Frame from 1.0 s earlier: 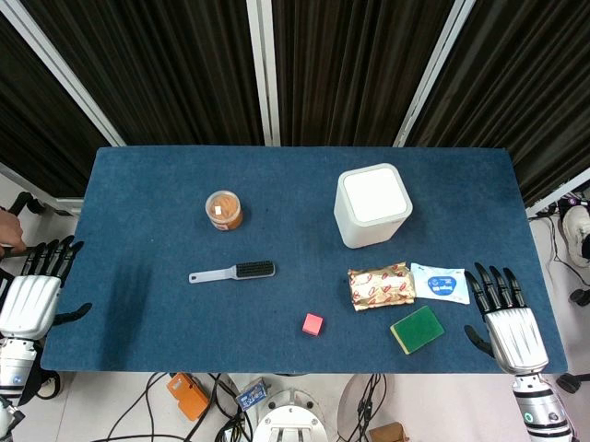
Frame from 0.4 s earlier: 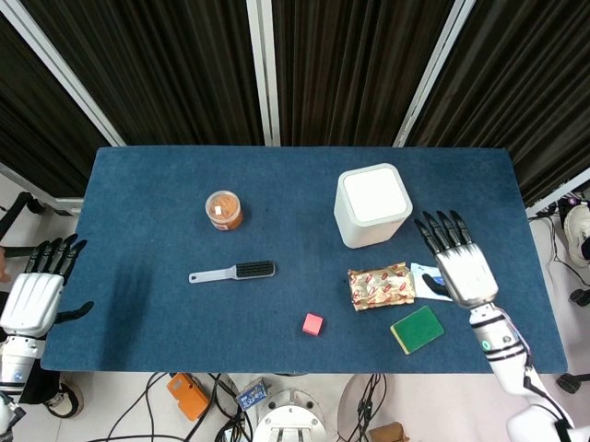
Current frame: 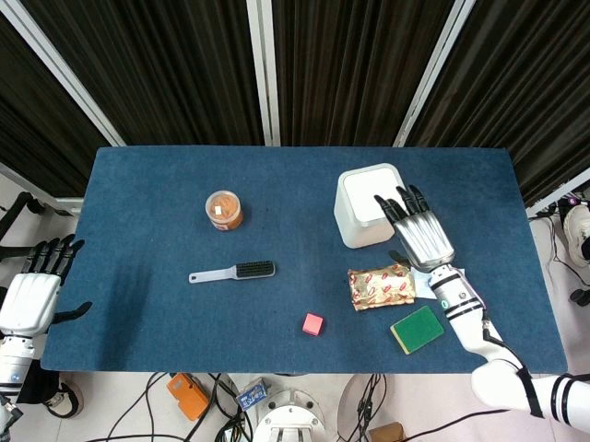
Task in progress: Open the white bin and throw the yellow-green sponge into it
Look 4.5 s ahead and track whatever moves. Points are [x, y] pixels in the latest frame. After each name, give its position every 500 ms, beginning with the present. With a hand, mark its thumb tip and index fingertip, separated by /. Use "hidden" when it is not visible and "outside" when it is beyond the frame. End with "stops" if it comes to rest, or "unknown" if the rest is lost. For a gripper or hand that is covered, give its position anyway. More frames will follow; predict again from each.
yellow-green sponge: [417, 330] [417, 330] [417, 330] [417, 330] [418, 331] [420, 320] [411, 261] [389, 200] [375, 206] [377, 212]
right robot hand: [390, 252]/[375, 196] [388, 255]/[372, 202] [409, 273]/[396, 218] [422, 334]/[397, 287] [426, 348]/[401, 306] [424, 334]/[409, 299] [412, 277]/[405, 238] [388, 216]/[382, 166] [399, 234]/[390, 174] [438, 263]/[433, 203]

